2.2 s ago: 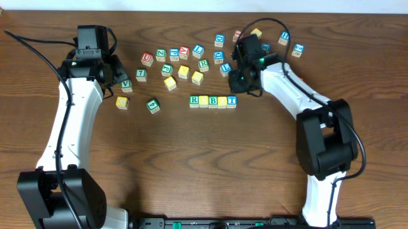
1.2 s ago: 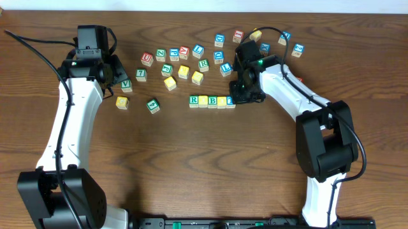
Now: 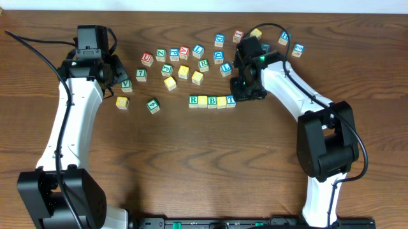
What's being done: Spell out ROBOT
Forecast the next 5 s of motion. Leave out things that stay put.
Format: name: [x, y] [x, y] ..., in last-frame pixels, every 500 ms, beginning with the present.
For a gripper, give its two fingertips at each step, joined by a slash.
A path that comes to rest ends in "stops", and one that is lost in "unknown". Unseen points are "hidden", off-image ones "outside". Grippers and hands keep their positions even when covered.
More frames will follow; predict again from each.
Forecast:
robot's left gripper: [101, 79]/[117, 71] [101, 79]/[117, 71] [101, 79]/[117, 71] [101, 79]/[117, 71] [101, 79]/[118, 71] [98, 76]/[116, 69] [89, 73]/[108, 65] stops
robot's right gripper: [238, 97]/[239, 97] [238, 99]/[239, 99] [238, 101]/[239, 101] [237, 102]/[239, 102] [237, 103]/[239, 103] [242, 92]/[244, 92] [249, 70]/[256, 70] [263, 73]/[278, 72] [261, 77]/[299, 71] [266, 79]/[304, 74] [281, 69]/[324, 64]

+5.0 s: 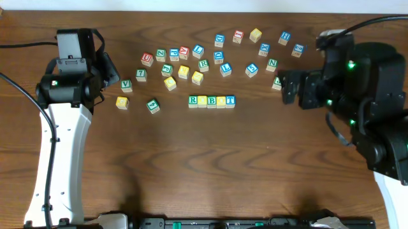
robot's left gripper: [90, 75]/[108, 67] [90, 75]/[109, 67] [90, 75]/[109, 67] [90, 75]/[109, 67] [90, 75]/[109, 67] [90, 75]/[109, 67] [84, 107]/[104, 98] [93, 125]/[112, 119] [103, 130]/[137, 132] stops
robot's right gripper: [281, 69]/[324, 64] [324, 81]/[368, 82] [308, 121]/[345, 121] [298, 129]/[332, 129] stops

